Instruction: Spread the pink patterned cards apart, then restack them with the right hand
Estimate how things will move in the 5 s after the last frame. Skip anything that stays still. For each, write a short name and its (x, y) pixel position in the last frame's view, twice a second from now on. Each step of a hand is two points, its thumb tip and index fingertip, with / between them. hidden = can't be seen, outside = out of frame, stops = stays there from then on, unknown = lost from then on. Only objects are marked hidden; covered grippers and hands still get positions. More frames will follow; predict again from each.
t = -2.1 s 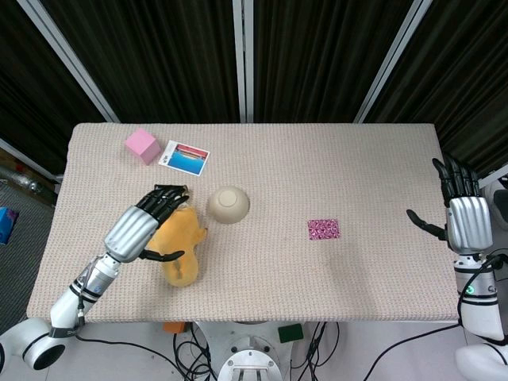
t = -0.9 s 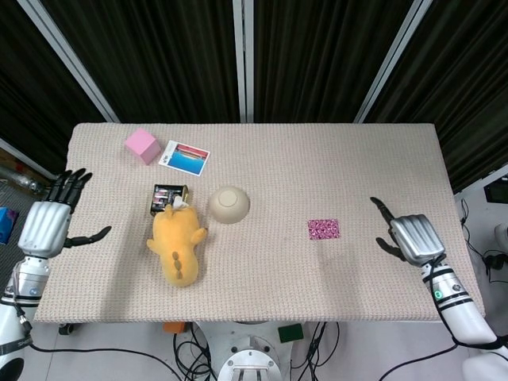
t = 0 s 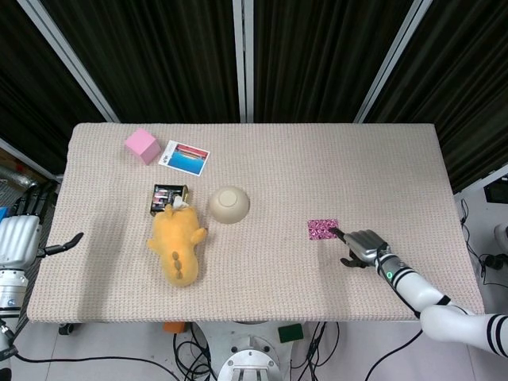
pink patterned card: (323, 229) (323, 229) (331, 230) (352, 232) (367, 234) stops
pink patterned card: hidden hidden (325, 229) (325, 229) (325, 229) (325, 229) (324, 225) (322, 214) (318, 203) stops
right robot hand: (341, 260)/(329, 229) (336, 256)/(325, 227) (343, 258)/(331, 229) (363, 261)/(352, 232) (372, 263)/(361, 233) (347, 258)/(336, 228) (339, 253)/(326, 225) (335, 242)/(323, 214) (331, 230)/(320, 202) (338, 227)/(328, 194) (354, 230)/(347, 183)

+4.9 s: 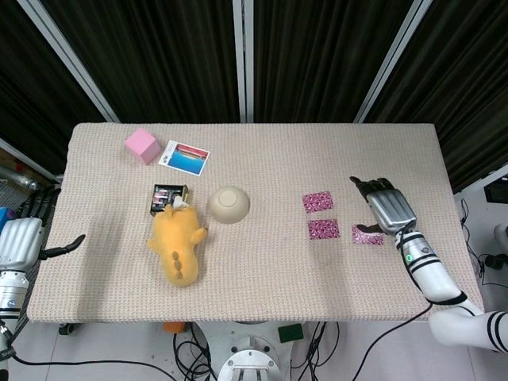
pink patterned card: (323, 229) (323, 229) (323, 229) (323, 229) (323, 229) (327, 228) (342, 230) (366, 235) stops
right robot hand: (357, 226)/(351, 178) (344, 244)/(333, 204) (333, 241)/(325, 210) (331, 241)/(324, 214) (329, 240)/(324, 216) (332, 238)/(329, 216) (348, 240)/(344, 219) (371, 245)/(369, 225) (371, 244)/(367, 221) (366, 237)/(362, 211) (350, 222)/(345, 194)

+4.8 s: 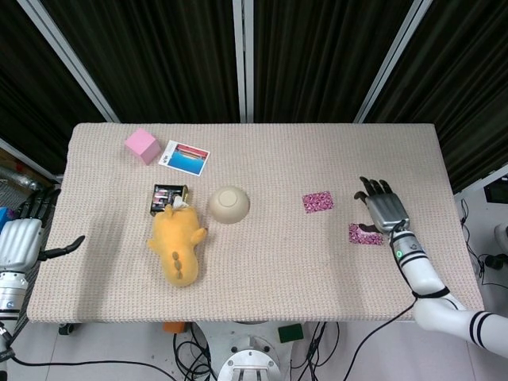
pink patterned card: (317, 202) (317, 202) (317, 202) (317, 202) (320, 202) (323, 204) (342, 219) (360, 232) (365, 233) stops
right robot hand: (360, 225)/(356, 197) (335, 217)/(329, 189) (321, 213)/(314, 186) (320, 212)/(315, 190) (322, 212)/(318, 191) (325, 213)/(322, 192) (344, 229)/(341, 208) (361, 243)/(360, 221) (367, 244)/(367, 222) stops

